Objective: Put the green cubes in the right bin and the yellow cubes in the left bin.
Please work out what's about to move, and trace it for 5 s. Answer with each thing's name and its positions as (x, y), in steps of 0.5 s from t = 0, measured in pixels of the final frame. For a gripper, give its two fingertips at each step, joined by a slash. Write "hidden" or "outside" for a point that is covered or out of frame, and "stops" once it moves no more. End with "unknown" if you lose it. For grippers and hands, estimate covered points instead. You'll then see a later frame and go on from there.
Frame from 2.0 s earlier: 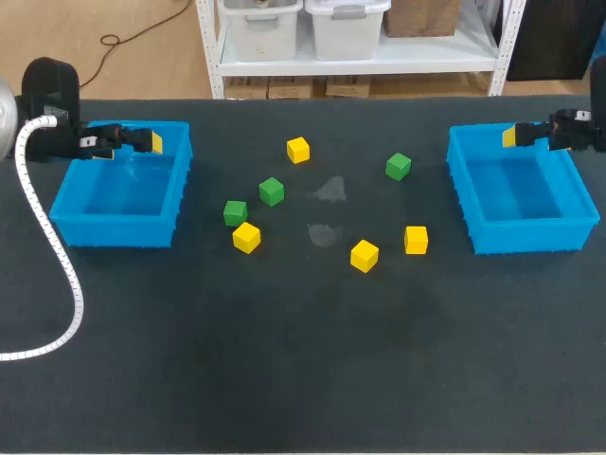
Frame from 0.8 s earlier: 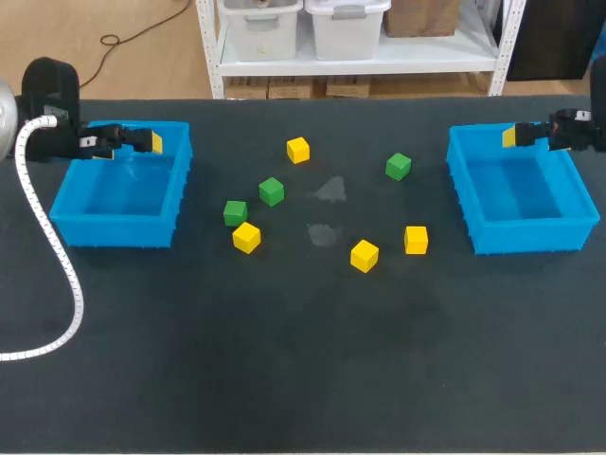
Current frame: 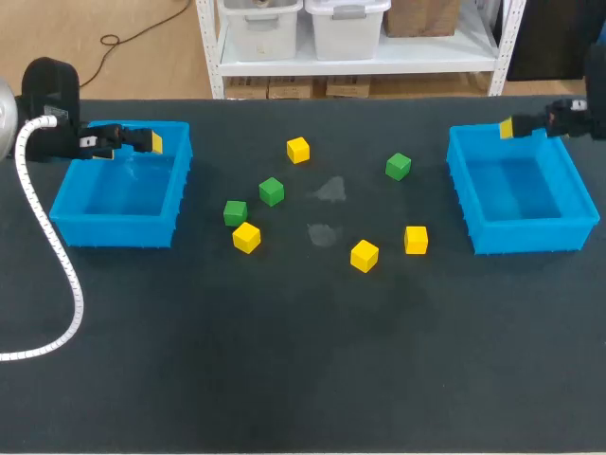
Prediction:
green cube: (398, 167) (398, 167) (398, 167) (398, 167) (398, 167) (398, 167) (398, 167) (406, 151) (449, 80) (516, 113) hidden
robot's right gripper: (504, 133)/(547, 133) (463, 105)/(505, 86) (400, 120)/(436, 98) (377, 152)/(410, 130) (383, 147)/(417, 126) (377, 179)/(411, 156) (381, 183)/(412, 164) (391, 164)/(404, 157) (433, 77)/(450, 70) (506, 114)/(526, 109) (493, 141)/(537, 131)

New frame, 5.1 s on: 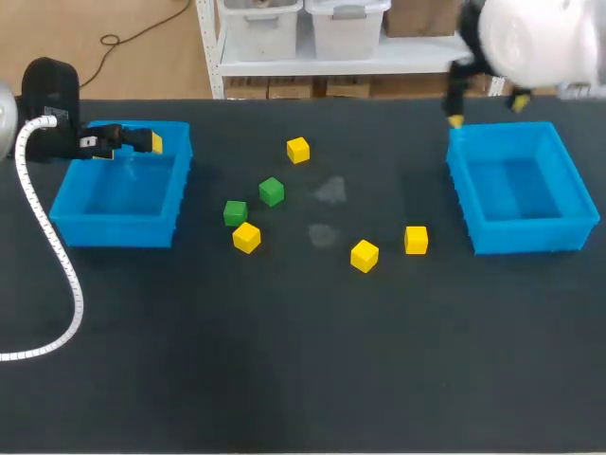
green cube: (272, 191) (272, 191) (272, 191) (272, 191) (272, 191) (275, 186) (278, 179) hidden (492, 92) (493, 122) (495, 153)
robot's right gripper: (468, 127)/(515, 114) (331, 128)/(371, 101) (272, 158)/(309, 127) (261, 180)/(299, 150) (259, 201)/(297, 174) (262, 206)/(293, 184) (271, 173)/(283, 164) (366, 92)/(383, 85) (499, 98)/(519, 94) (498, 150)/(518, 146) (448, 125)/(497, 112)

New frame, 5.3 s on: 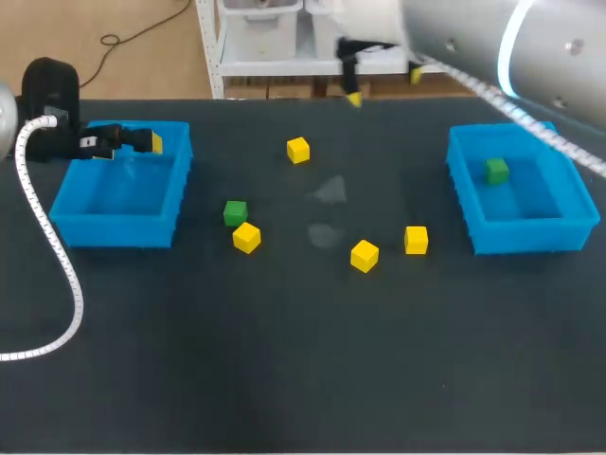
green cube: (236, 213) (236, 213) (236, 213) (236, 213) (236, 213) (236, 213) (236, 213) (238, 213) (325, 159) (413, 105) (473, 91)
robot's right gripper: (365, 102)/(415, 83) (234, 157)/(279, 129) (222, 182)/(261, 153) (228, 190)/(256, 159) (222, 210)/(247, 180) (224, 223)/(246, 192) (225, 234)/(246, 201) (232, 223)/(240, 211) (251, 140)/(262, 132) (375, 77)/(389, 72) (489, 83)/(507, 84)

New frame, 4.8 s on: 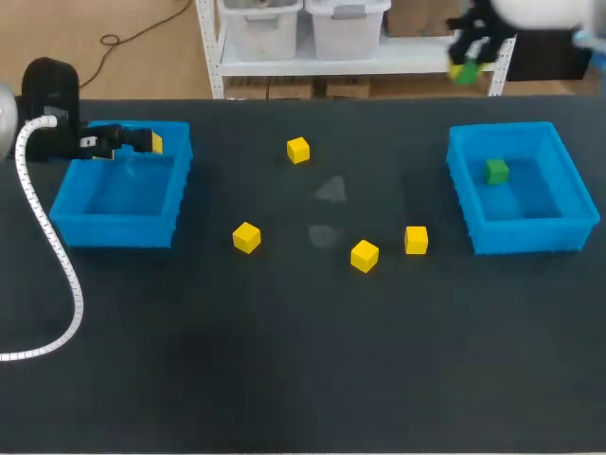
green cube: (466, 72) (483, 120) (500, 169) (515, 208) stops
yellow cube: (246, 237) (246, 237) (246, 237) (246, 237) (246, 237) (246, 237) (246, 237) (246, 237) (246, 237) (243, 214) (171, 160)
robot's left gripper: (112, 154)/(157, 148) (112, 154)/(157, 148) (112, 154)/(157, 148) (112, 154)/(157, 148) (116, 154)/(160, 153) (174, 159)/(216, 185) (202, 199)/(239, 238) (222, 204)/(264, 236) (223, 221)/(264, 251) (238, 227)/(253, 239) (175, 139)/(194, 147)
robot's right gripper: (453, 74)/(470, 73) (504, 134)/(524, 138) (502, 149)/(521, 154) (499, 150)/(545, 161) (494, 149)/(550, 162) stops

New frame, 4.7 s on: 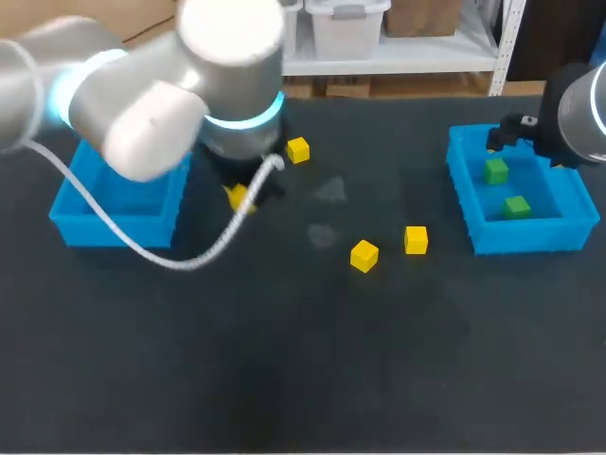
yellow cube: (241, 199) (124, 135) (105, 170) hidden hidden (98, 184) (98, 184) hidden hidden hidden (98, 184)
yellow cube: (365, 256) (365, 256) (365, 256) (365, 256) (365, 256) (365, 256) (365, 256) (365, 256) (323, 235) (218, 180) (137, 147)
robot's left gripper: (235, 195)/(251, 205) (116, 129)/(136, 137) (133, 129)/(185, 155) (239, 173)/(281, 212) (295, 228)/(333, 273) (335, 227)/(386, 263) (328, 234)/(377, 265) (339, 245)/(381, 270) (352, 244)/(369, 252) (266, 148)/(284, 156) (97, 139)/(118, 143)

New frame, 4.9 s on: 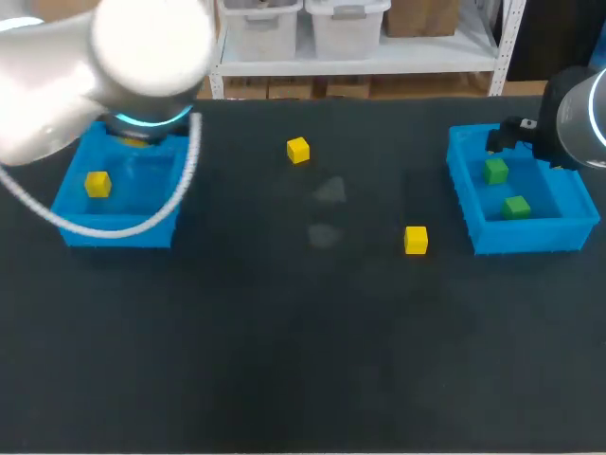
yellow cube: (134, 136) (149, 192) (154, 214) hidden hidden (154, 214) hidden hidden hidden (154, 214) (154, 214)
yellow cube: (416, 240) (416, 240) (416, 240) (416, 240) (416, 240) (416, 240) (416, 240) (416, 240) (416, 238) (373, 167) hidden
robot's left gripper: (131, 132)/(152, 137) (67, 148)/(118, 153) (156, 132)/(216, 147) (292, 178)/(343, 207) (351, 213)/(385, 255) (373, 209)/(380, 258) (404, 213)/(406, 259) (408, 215)/(414, 259) (416, 225)/(422, 256) (389, 167)/(396, 183) (239, 92)/(251, 106)

